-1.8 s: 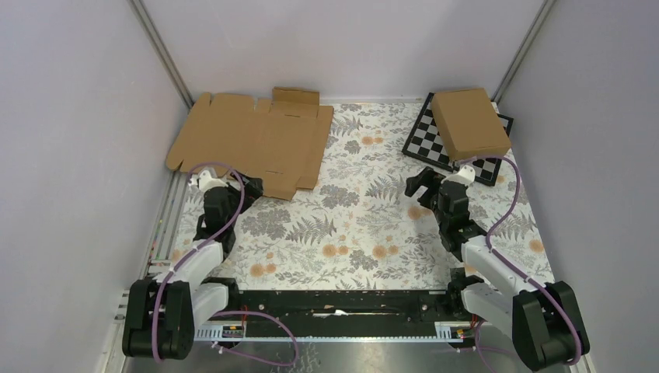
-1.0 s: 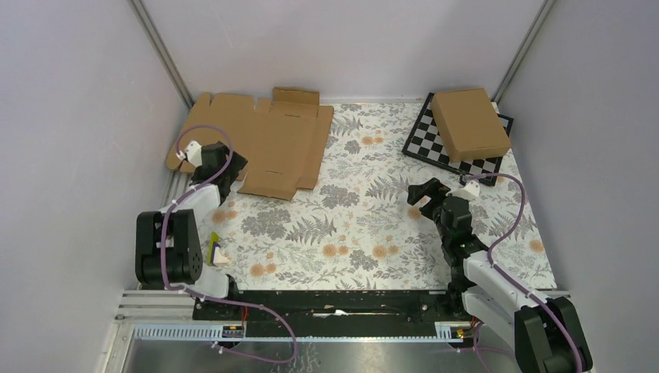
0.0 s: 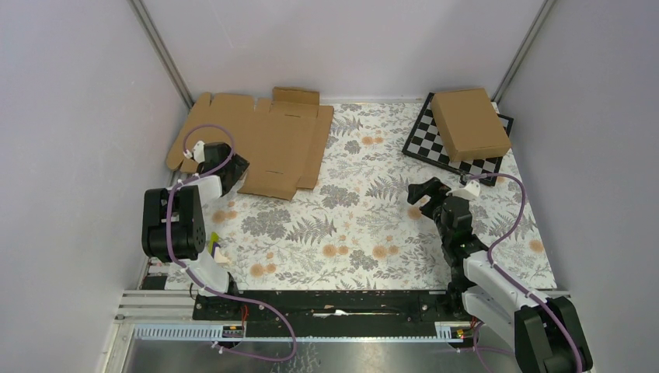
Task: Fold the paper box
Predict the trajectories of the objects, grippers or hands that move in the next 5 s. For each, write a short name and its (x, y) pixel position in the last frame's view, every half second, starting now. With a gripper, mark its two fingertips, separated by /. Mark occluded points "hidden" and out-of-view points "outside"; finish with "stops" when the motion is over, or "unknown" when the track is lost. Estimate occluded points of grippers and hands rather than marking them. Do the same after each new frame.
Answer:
robot's left gripper: (233, 179)/(244, 164) (232, 182)/(247, 162) (233, 181)/(246, 162) (234, 180)/(247, 161) (234, 176)/(246, 156) (233, 177)/(246, 155) (235, 179)/(247, 160) (237, 175)/(246, 160) (240, 169)/(244, 162) (241, 166)/(245, 157) (246, 161)/(246, 160)

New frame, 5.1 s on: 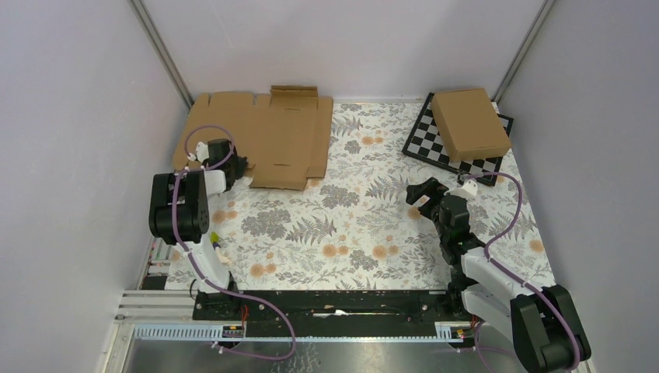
brown cardboard box blank: (258, 135) (268, 131) (304, 164) (323, 192) (330, 197) (333, 196) (333, 199) (334, 198) (336, 198) (336, 198) (347, 194)
robot's left gripper: (246, 162)/(246, 162) (236, 121)/(236, 121) (288, 174)/(288, 174) (313, 222)/(313, 221) (328, 230)/(329, 229) (330, 232)/(331, 232) (333, 236)/(343, 238) (330, 224)/(351, 227) (247, 199)/(270, 182) (246, 211)/(266, 195) (281, 196)/(284, 193)
robot's right gripper: (409, 186)/(430, 198) (408, 188)/(428, 199) (388, 187)/(406, 196) (389, 205)/(409, 216) (391, 208)/(412, 220) (387, 202)/(407, 213) (396, 208)/(405, 211) (402, 213)/(404, 214) (409, 213)/(410, 213) stops

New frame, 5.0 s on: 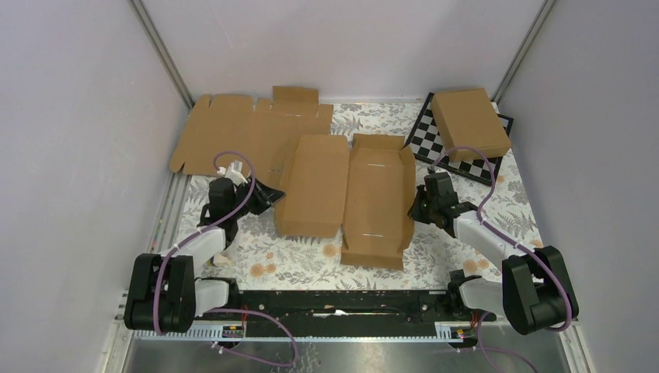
brown cardboard box blank: (348, 194) (351, 195) (351, 192) (350, 188) (350, 182) (350, 177) (352, 174) (356, 178) (361, 182) (364, 185) (359, 180)
robot's left gripper: (282, 195)/(285, 193) (290, 203)/(294, 199) (290, 197)/(291, 196) (290, 194)/(290, 194) (292, 173)/(292, 173) (300, 187)/(300, 187) (302, 193)/(302, 193) (314, 210)/(314, 210) (320, 219)/(320, 219) (325, 226)/(325, 226) (318, 222)/(321, 226)
robot's right gripper: (409, 213)/(410, 213) (407, 215)/(413, 216) (407, 201)/(425, 205) (409, 195)/(409, 195) (408, 175)/(408, 175) (400, 182)/(400, 182) (401, 186)/(401, 186) (403, 189)/(403, 189) (399, 195)/(409, 195) (398, 182)/(407, 182) (402, 167)/(402, 167)

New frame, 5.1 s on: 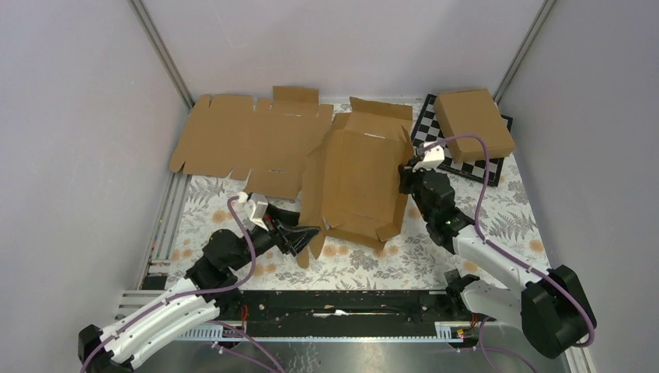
brown cardboard box blank: (356, 177) (352, 175) (348, 174) (344, 173) (346, 178) (348, 184) (349, 187) (345, 178) stops
robot's left gripper: (310, 214)/(320, 227) (296, 185)/(311, 190) (288, 177)/(288, 177) (298, 176)/(298, 176) (307, 196)/(307, 196) (308, 199)/(308, 199) (305, 194)/(305, 194) (298, 186)/(298, 186) (298, 186)/(298, 186) (303, 188)/(303, 188) (305, 189)/(305, 189)
robot's right gripper: (401, 165)/(401, 165) (395, 165)/(395, 165) (396, 165)/(396, 165) (401, 153)/(401, 153) (401, 170)/(408, 170) (387, 193)/(401, 191) (384, 175)/(399, 176) (374, 166)/(400, 168) (387, 191)/(410, 192) (368, 209)/(391, 205) (361, 224)/(384, 213)

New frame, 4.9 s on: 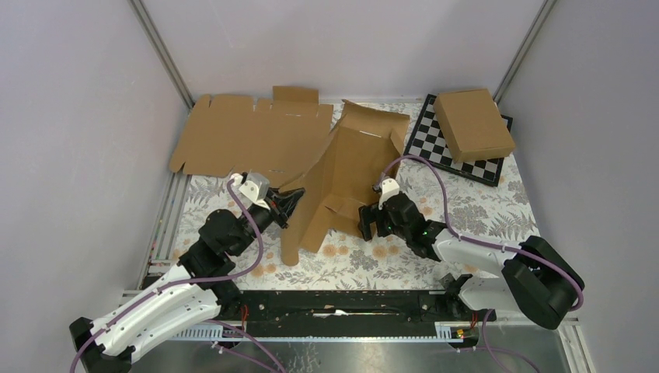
robot's left gripper: (305, 189)/(305, 189) (304, 191)/(304, 191) (301, 194)/(301, 194) (303, 200)/(303, 200) (313, 207)/(313, 207) (307, 193)/(307, 193) (303, 181)/(303, 181) (302, 185)/(302, 185) (302, 191)/(302, 191) (301, 196)/(301, 196) (301, 197)/(301, 197)
robot's right gripper: (359, 225)/(383, 214) (361, 223)/(385, 212) (371, 219)/(397, 212) (376, 204)/(402, 200) (376, 203)/(402, 199) (374, 207)/(400, 203) (363, 190)/(389, 188) (364, 200)/(389, 201) (369, 196)/(392, 199) (367, 183)/(394, 183) (374, 190)/(402, 189)

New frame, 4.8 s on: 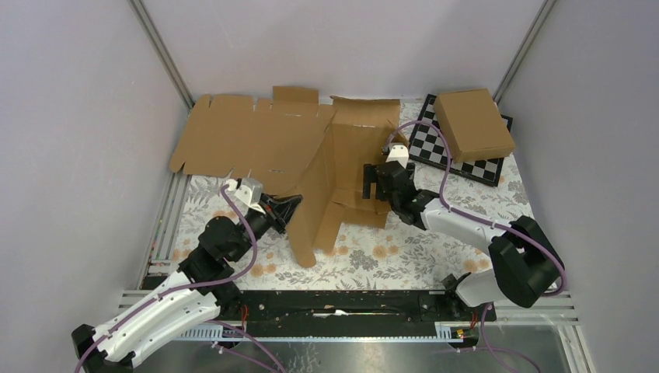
robot's left gripper: (302, 196)/(302, 196) (300, 197)/(300, 197) (300, 197)/(301, 197) (304, 196)/(305, 196) (307, 196)/(307, 196) (308, 196)/(308, 196) (309, 195)/(309, 196) (308, 195)/(308, 196) (312, 195)/(312, 195) (315, 190)/(315, 190) (308, 191)/(308, 192)
robot's right gripper: (367, 184)/(395, 183) (381, 196)/(409, 195) (383, 203)/(411, 203) (371, 206)/(398, 205) (368, 209)/(394, 207) (398, 187)/(423, 192) (395, 183)/(420, 185) (381, 182)/(403, 180) (370, 197)/(393, 190) (366, 203)/(387, 191) (363, 204)/(385, 193)

